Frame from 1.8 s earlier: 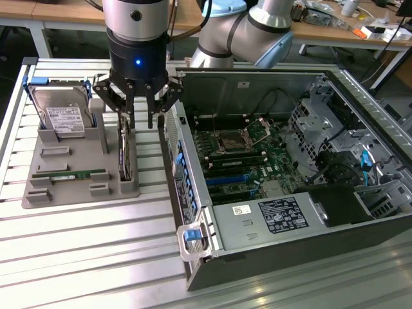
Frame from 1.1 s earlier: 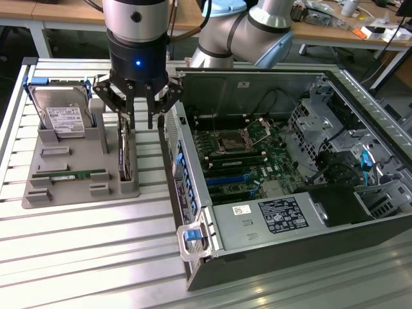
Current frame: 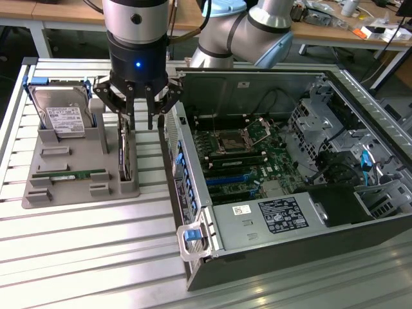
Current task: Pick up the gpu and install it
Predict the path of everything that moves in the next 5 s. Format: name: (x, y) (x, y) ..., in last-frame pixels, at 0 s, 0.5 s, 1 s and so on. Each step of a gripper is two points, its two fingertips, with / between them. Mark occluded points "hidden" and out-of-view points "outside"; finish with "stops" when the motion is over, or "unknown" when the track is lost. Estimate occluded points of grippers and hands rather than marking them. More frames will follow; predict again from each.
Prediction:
gripper: (150, 128)/(135, 128) (150, 129)/(135, 130) (150, 131)/(135, 131) (150, 132)/(135, 132) (150, 133)/(135, 133) (150, 134)/(135, 134) (150, 135)/(135, 135) (150, 138)/(135, 138) (150, 139)/(135, 140) stops

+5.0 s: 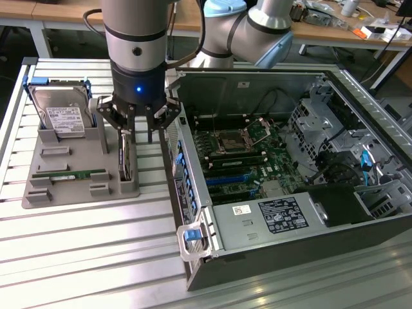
gripper: (150, 142)/(135, 142) (150, 145)/(136, 145) (150, 147)/(136, 147) (150, 148)/(136, 149) (150, 150)/(136, 151) (150, 152)/(136, 152) (150, 154)/(136, 154) (150, 155)/(136, 155) (150, 156)/(136, 157) (150, 153)/(136, 153) (139, 153)/(125, 153)

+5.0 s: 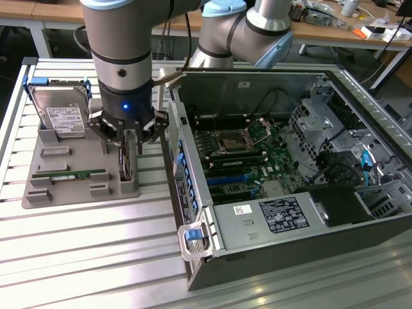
gripper: (139, 153)/(125, 153) (132, 153)/(117, 153) (129, 156)/(115, 156) (130, 158)/(116, 158) (128, 158)/(118, 158) (128, 158)/(119, 158) (128, 158)/(119, 158) (130, 158)/(121, 158) (131, 158)/(122, 158) (131, 156)/(122, 157) (131, 153)/(123, 154)

